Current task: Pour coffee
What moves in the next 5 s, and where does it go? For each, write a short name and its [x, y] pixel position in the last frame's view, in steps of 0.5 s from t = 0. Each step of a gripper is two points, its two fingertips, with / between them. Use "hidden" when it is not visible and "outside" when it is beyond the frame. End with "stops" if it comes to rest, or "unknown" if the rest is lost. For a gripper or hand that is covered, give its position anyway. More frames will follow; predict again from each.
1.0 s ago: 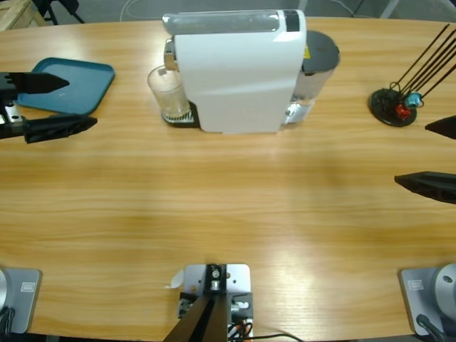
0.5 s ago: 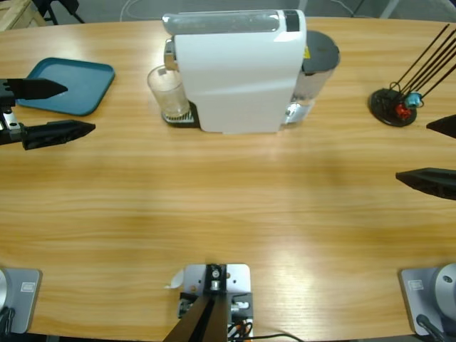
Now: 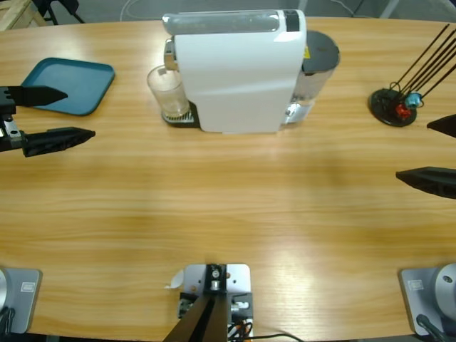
clear glass cup: [169, 92] [169, 92] [169, 92] [169, 92] [169, 92] [169, 92] [169, 92] [167, 90] [165, 91] [148, 89] [108, 82]
left gripper: [68, 95]/[95, 133] [67, 98]/[94, 135] [65, 95]/[92, 133] [69, 84]/[94, 123] [112, 66]/[124, 108] [142, 63]/[152, 100] [158, 60]/[169, 97] [165, 63]/[177, 100] [164, 68]/[174, 100] [147, 69]/[158, 95] [108, 66]/[119, 84]
right gripper: [427, 125]/[395, 175] [421, 127]/[390, 174] [423, 125]/[390, 172] [420, 126]/[388, 172] [409, 128]/[376, 172] [395, 129]/[363, 172] stops

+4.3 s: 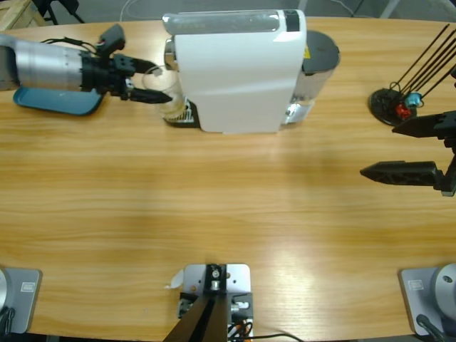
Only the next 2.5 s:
clear glass cup: [164, 92] [124, 85] [84, 78] [52, 73] stops
left gripper: [162, 71]/[173, 99] [124, 67]/[134, 88] [85, 64]/[95, 77] [54, 61]/[64, 68] [51, 61]/[64, 68] outside
right gripper: [392, 130]/[360, 172] [394, 129]/[362, 171] [395, 128]/[363, 171] [397, 128]/[365, 170] [400, 127]/[368, 169] [414, 123]/[378, 166]

